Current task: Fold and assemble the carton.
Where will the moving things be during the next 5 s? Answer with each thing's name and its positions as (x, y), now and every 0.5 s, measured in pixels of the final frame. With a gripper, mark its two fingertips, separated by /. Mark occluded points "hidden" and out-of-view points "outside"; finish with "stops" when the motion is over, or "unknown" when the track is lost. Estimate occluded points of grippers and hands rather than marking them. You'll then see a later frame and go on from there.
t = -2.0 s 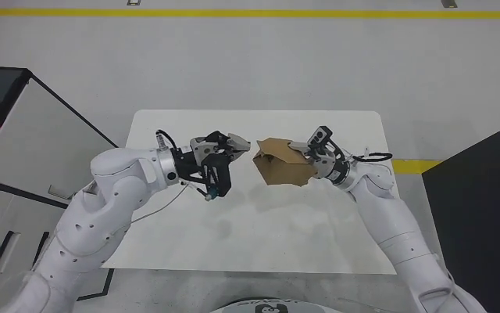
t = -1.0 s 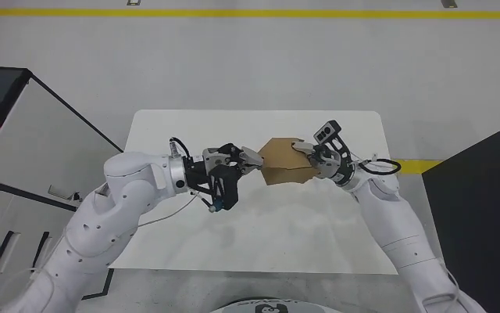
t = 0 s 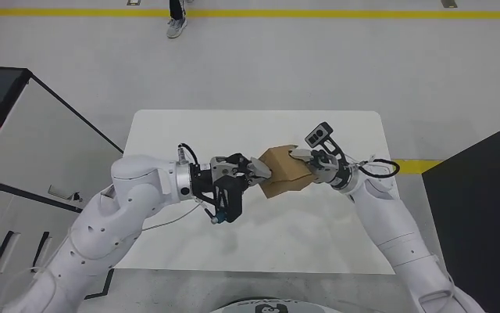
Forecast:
brown cardboard carton: (286, 170) (285, 170) (284, 170) (284, 170) (283, 170) (282, 172) (285, 171) (291, 167) (298, 160) (299, 154) (300, 142)
robot's left gripper: (272, 170)/(272, 171) (272, 175)/(272, 176) (272, 177)/(272, 177) (274, 179)/(274, 180) (274, 181)/(274, 181) (274, 180)/(274, 180) (275, 178)/(275, 179) (264, 162)/(264, 163) (255, 151)/(255, 157) (225, 112)/(239, 174) (207, 112)/(222, 172)
robot's right gripper: (286, 156)/(286, 156) (284, 154)/(284, 155) (282, 157)/(282, 158) (281, 156)/(281, 156) (281, 154)/(280, 155) (277, 157)/(277, 158) (278, 158)/(277, 158) (294, 152)/(294, 153) (304, 145)/(303, 145) (301, 143)/(301, 143) (294, 146)/(294, 145)

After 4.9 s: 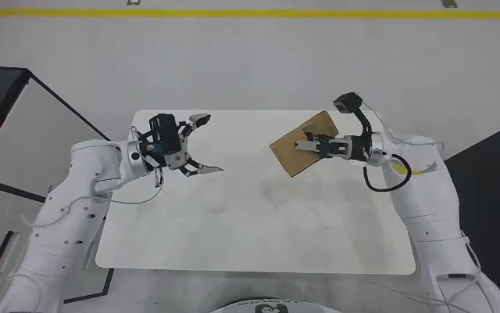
brown cardboard carton: (303, 144) (289, 134) (277, 139) (270, 150) (259, 162) (258, 171) (260, 173) stops
robot's left gripper: (207, 113)/(222, 172) (188, 108)/(205, 160) (189, 109)/(205, 163) (172, 113)/(192, 164) (170, 116)/(189, 167) (170, 116)/(189, 167) (170, 116)/(189, 167) (170, 116)/(189, 167) (170, 116)/(189, 167) (170, 116)/(189, 167) (176, 122)/(194, 173)
robot's right gripper: (294, 146)/(294, 146) (274, 149)/(274, 149) (265, 156)/(265, 155) (259, 171)/(259, 170) (253, 178)/(253, 177) (253, 186)/(253, 186) (254, 188)/(254, 188) (254, 195)/(254, 182) (254, 198)/(258, 168) (268, 195)/(277, 160) (279, 197)/(289, 158)

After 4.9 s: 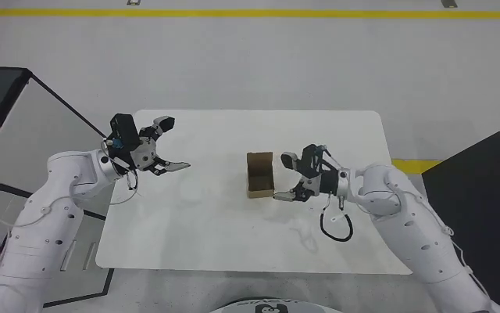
robot's left gripper: (171, 117)/(190, 168) (203, 139)/(213, 181) (233, 171)/(233, 172) (241, 174)/(241, 174) (253, 171)/(253, 171) (258, 175)/(258, 175) stops
robot's right gripper: (273, 200)/(284, 156) (295, 191)/(298, 165) (291, 177)/(291, 177) (287, 177)/(287, 177) (278, 172)/(278, 172) (271, 172)/(271, 172) (269, 171)/(269, 171) (268, 170)/(268, 170) stops

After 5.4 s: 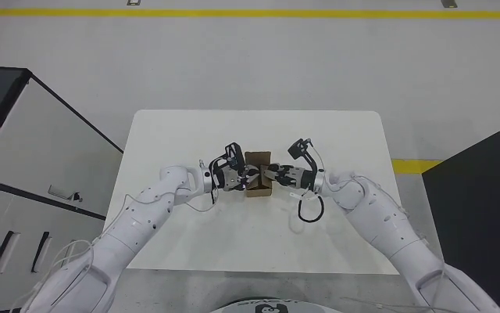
robot's left gripper: (259, 174)/(260, 174) (259, 174)/(259, 174) (257, 175)/(257, 175) (257, 176)/(257, 176) (257, 171)/(257, 171) (248, 155)/(259, 190) (239, 158)/(255, 199) (228, 164)/(249, 200) (228, 164)/(250, 198) (226, 163)/(248, 197) (217, 157)/(242, 188)
robot's right gripper: (265, 172)/(265, 172) (263, 172)/(263, 171) (261, 173)/(261, 173) (261, 174)/(262, 173) (264, 171)/(264, 170) (271, 181)/(278, 164) (290, 162)/(287, 151) (291, 139)/(282, 139) (278, 136)/(270, 141) (265, 142)/(261, 146) (267, 151)/(262, 157)

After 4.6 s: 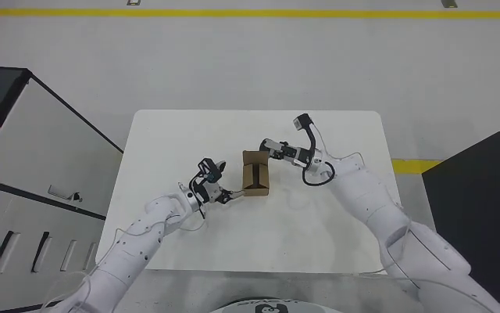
brown cardboard carton: (255, 174) (259, 178) (259, 183) (260, 183) (261, 183) (263, 185) (264, 184) (265, 183) stops
robot's left gripper: (223, 162)/(246, 195) (216, 156)/(241, 187) (213, 149)/(240, 179) (210, 165)/(234, 195) (218, 161)/(243, 189) (224, 152)/(248, 181) (226, 162)/(240, 182) (245, 185)/(245, 185) (252, 184)/(252, 184) stops
robot's right gripper: (265, 143)/(261, 148) (268, 152)/(263, 159) (275, 160)/(268, 166) (280, 158)/(270, 162) (280, 160)/(271, 166) (285, 161)/(275, 167) (291, 158)/(280, 163) (291, 158)/(280, 163) (291, 158)/(280, 163) (291, 158)/(280, 163) (282, 154)/(290, 163)

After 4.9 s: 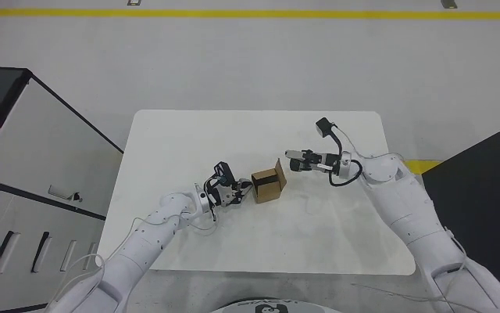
robot's right gripper: (284, 154)/(291, 163) (279, 155)/(290, 162) (277, 157)/(293, 167) (289, 158)/(305, 167) (280, 166)/(292, 169) (275, 169)/(284, 168) (277, 165)/(289, 165) (280, 170)/(288, 170) (272, 170)/(283, 167) (270, 175)/(280, 172) (267, 173)/(280, 170)

